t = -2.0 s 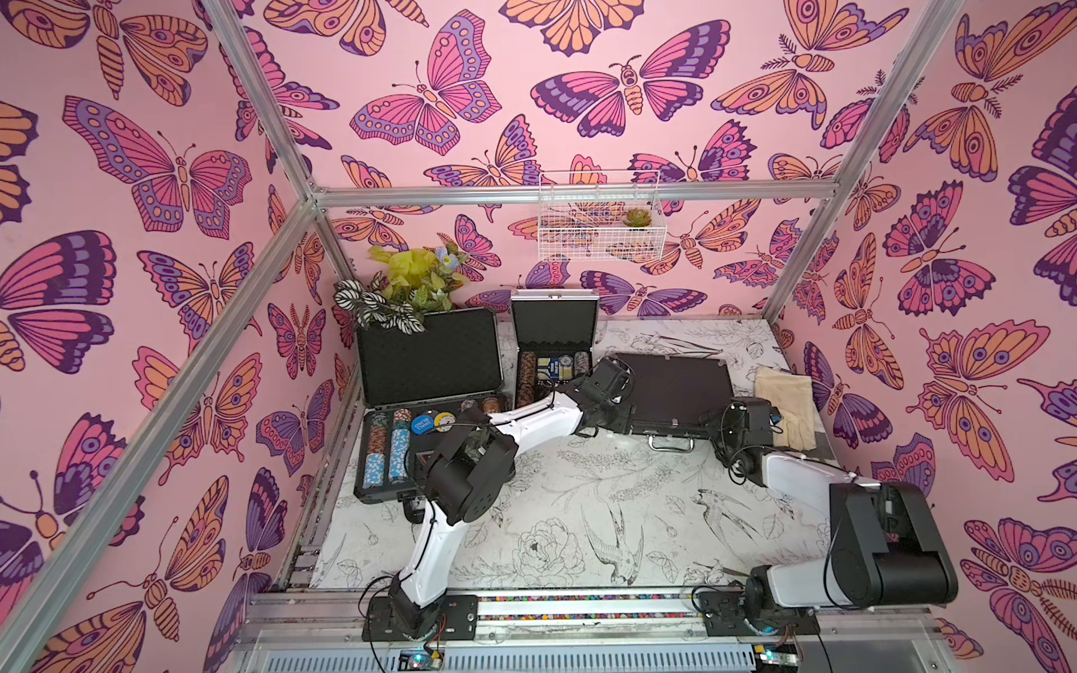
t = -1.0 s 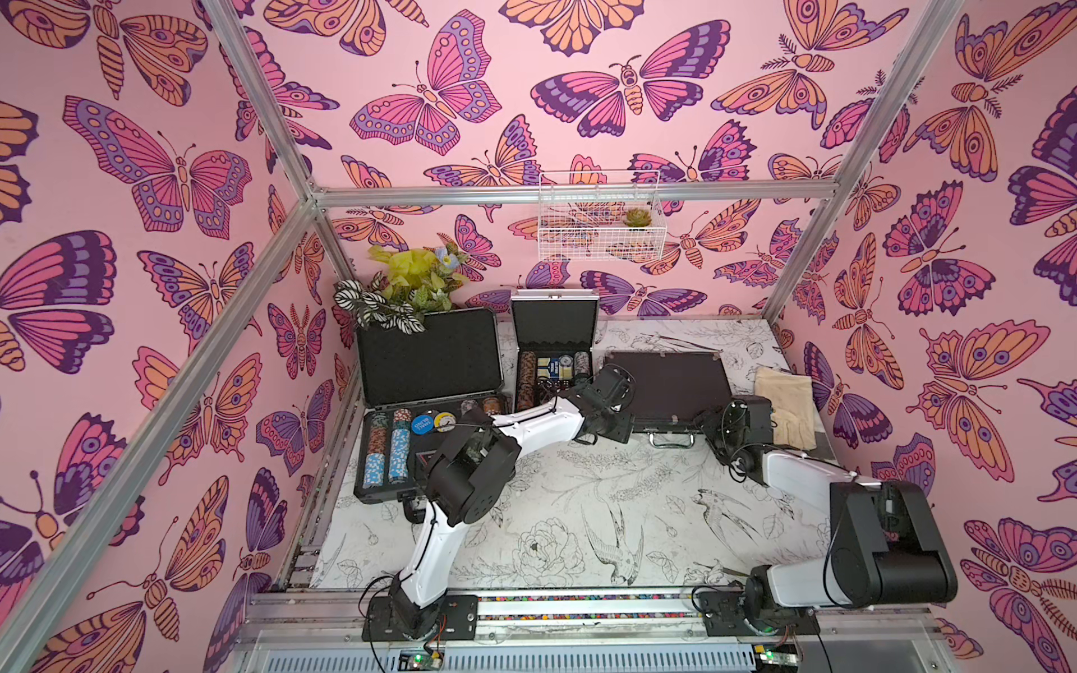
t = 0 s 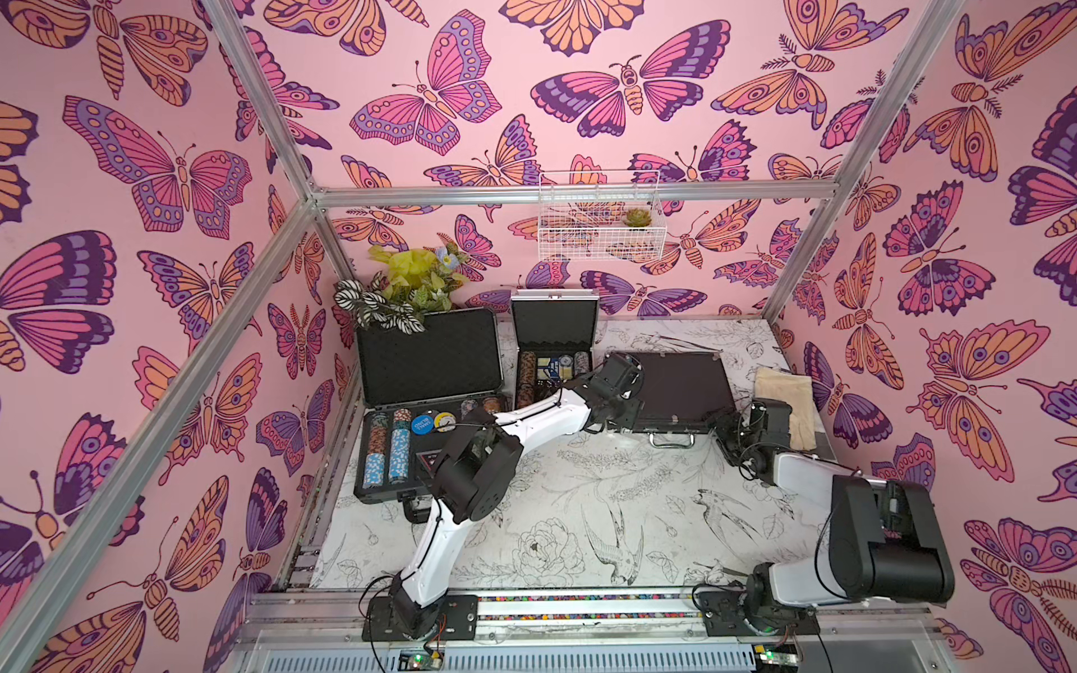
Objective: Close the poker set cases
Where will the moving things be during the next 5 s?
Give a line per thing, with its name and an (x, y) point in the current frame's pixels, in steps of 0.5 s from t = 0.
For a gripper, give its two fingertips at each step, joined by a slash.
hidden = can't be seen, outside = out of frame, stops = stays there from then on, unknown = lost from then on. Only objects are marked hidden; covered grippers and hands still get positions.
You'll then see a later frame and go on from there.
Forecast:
robot's left gripper: (617, 404)/(640, 413) (616, 403)/(639, 412) (617, 403)/(640, 412) (617, 403)/(639, 412) (614, 401)/(639, 410) (603, 389)/(629, 397) (599, 390)/(624, 397) (601, 384)/(626, 392) (604, 391)/(628, 401) stops
robot's right gripper: (704, 415)/(718, 439) (703, 413)/(713, 433) (702, 413)/(715, 434) (701, 408)/(711, 427) (705, 415)/(718, 432) (681, 427)/(692, 435) (662, 426)/(672, 431) (698, 414)/(713, 428) (697, 415)/(709, 432) (701, 407)/(712, 423) (703, 396)/(717, 412)

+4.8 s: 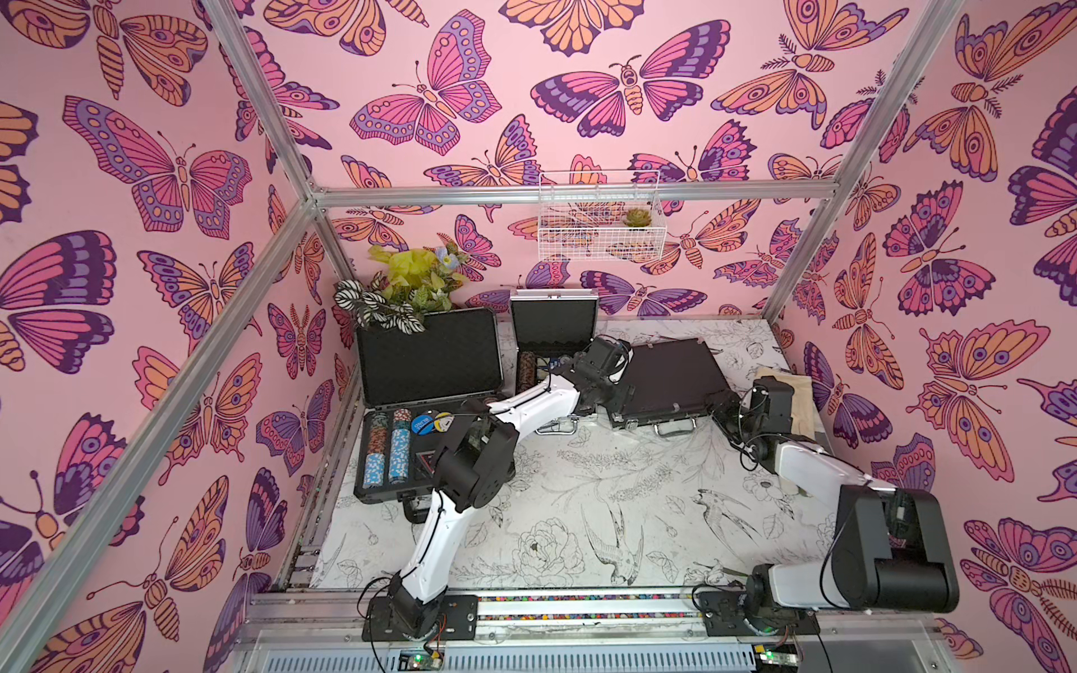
robot's right gripper: (704, 397)/(715, 411) (701, 400)/(714, 418) (702, 396)/(712, 415) (702, 396)/(712, 415) (704, 395)/(711, 415) (706, 394)/(713, 413) (705, 393)/(710, 412) (712, 395)/(720, 411) (697, 419)/(704, 428) (692, 428)/(699, 436) (687, 429)/(698, 437)

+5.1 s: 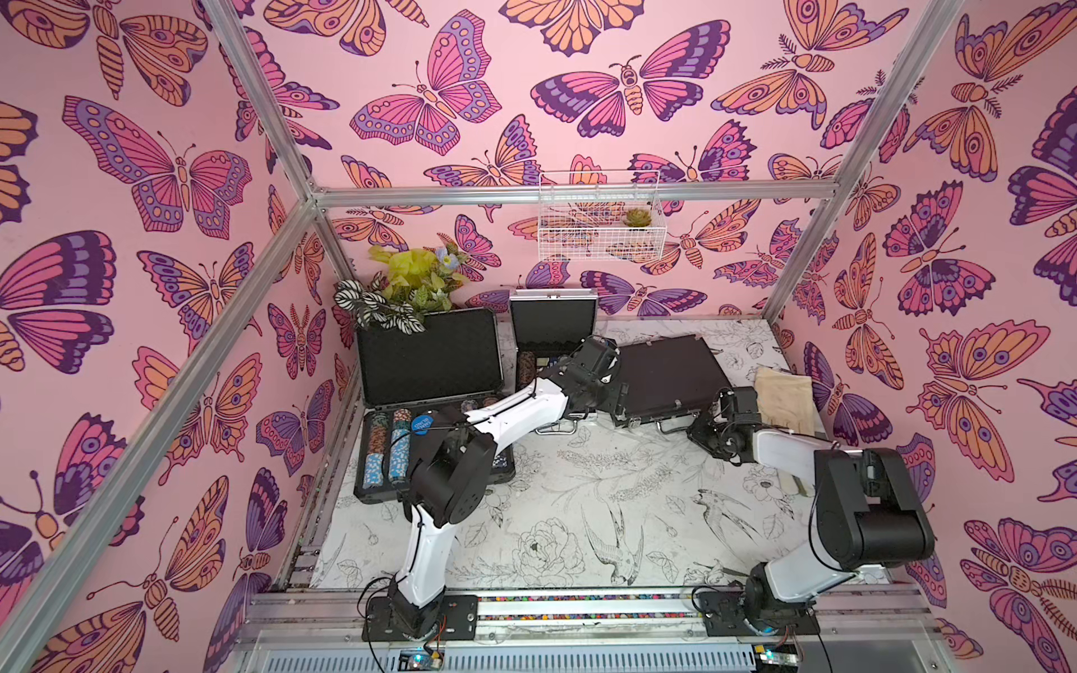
robot's left gripper: (600, 392)/(627, 399) (593, 394)/(621, 401) (587, 396)/(614, 403) (593, 385)/(620, 392) (601, 386)/(626, 393) (602, 388)/(626, 395) (603, 390)/(626, 397) (602, 390)/(626, 397) (593, 374)/(619, 380) stops
robot's right gripper: (687, 430)/(698, 438) (690, 426)/(703, 434) (697, 411)/(711, 419) (702, 398)/(717, 412) (705, 393)/(716, 408) (704, 393)/(712, 410) (707, 391)/(712, 407) (705, 396)/(713, 407) (665, 429)/(676, 433) (659, 427)/(670, 430) (653, 423)/(664, 425)

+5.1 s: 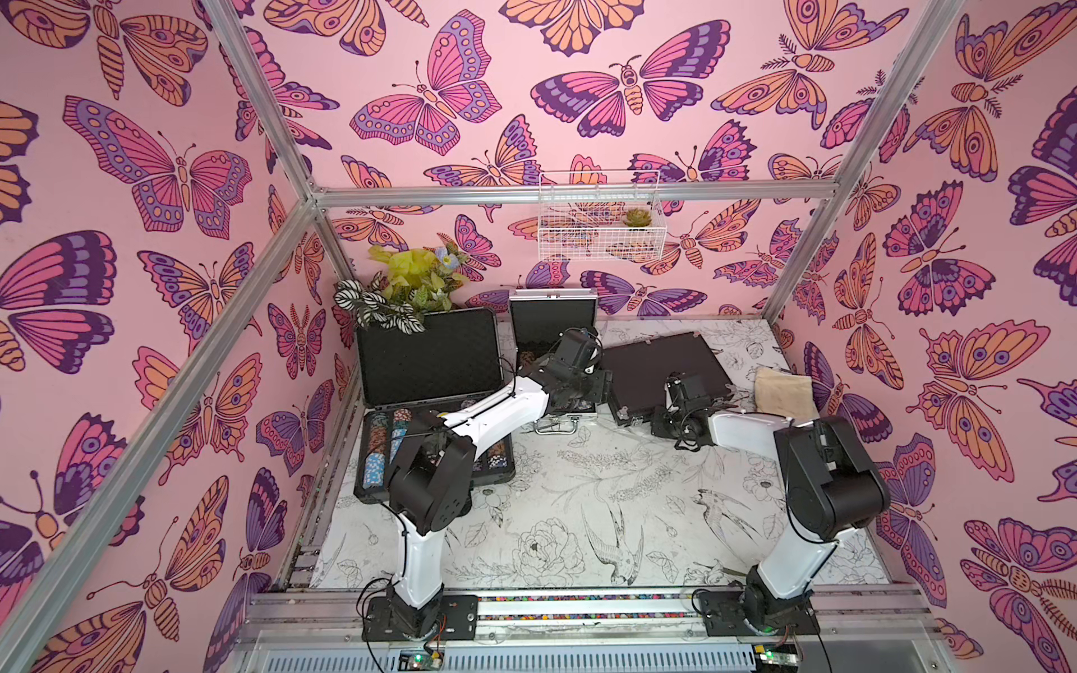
dark poker case with silver handle: (666, 377) (672, 371) (679, 362) (687, 355) stops
robot's left gripper: (586, 379)/(613, 384) (584, 378)/(611, 383) (584, 378)/(610, 383) (578, 379)/(605, 383) (571, 387)/(598, 391) (534, 397)/(564, 396) (509, 397)/(540, 393) stops
robot's right gripper: (653, 423)/(663, 425) (651, 419)/(657, 420) (652, 404)/(657, 406) (667, 391)/(673, 393) (669, 385)/(683, 393) (610, 410)/(623, 414) (571, 420)/(583, 422) (568, 420)/(581, 422) (565, 421)/(576, 423) (566, 421)/(572, 421) (587, 430)/(592, 430)

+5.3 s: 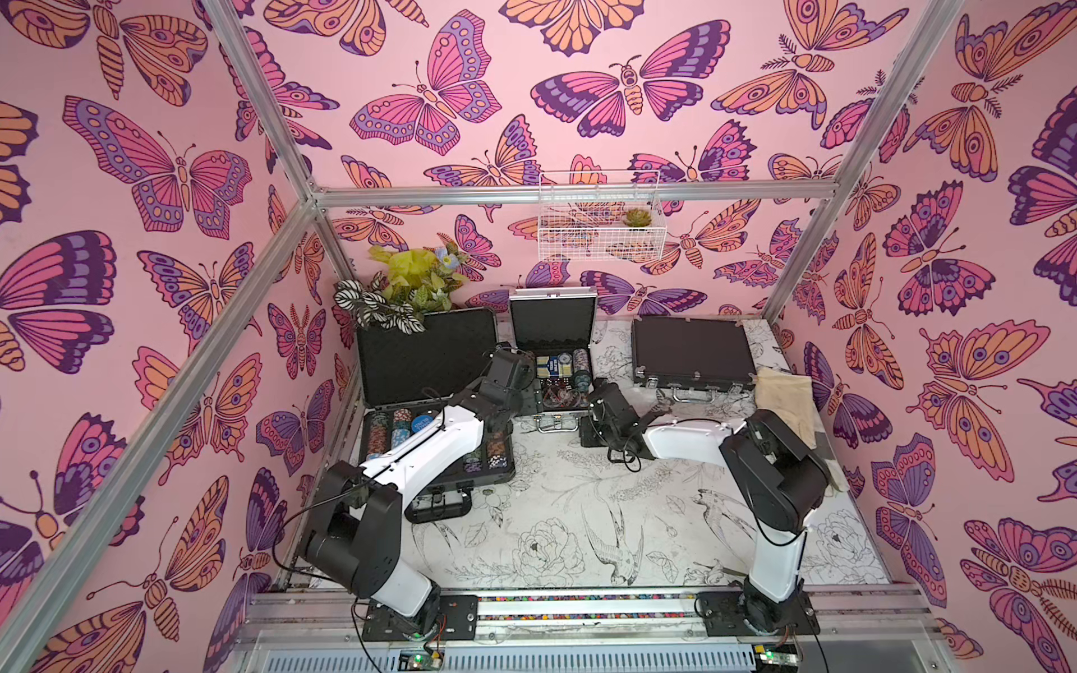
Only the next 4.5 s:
small silver poker case: (554, 353) (554, 353) (554, 352) (561, 361) (575, 379) (585, 391) stops
robot's left gripper: (505, 396)/(537, 392) (505, 396)/(537, 392) (505, 396)/(537, 392) (504, 396)/(536, 391) (504, 395)/(536, 391) (507, 385)/(539, 382) (514, 368)/(546, 368) (501, 336)/(536, 333) (517, 324)/(545, 317) (539, 334)/(564, 329)
robot's right gripper: (581, 429)/(588, 429) (574, 424)/(582, 423) (574, 422)/(579, 422) (590, 427)/(593, 426) (613, 449)/(616, 449) (625, 458)/(629, 458) (634, 461)/(650, 460) (611, 408)/(624, 409) (588, 382)/(597, 386) (591, 360)/(597, 366)

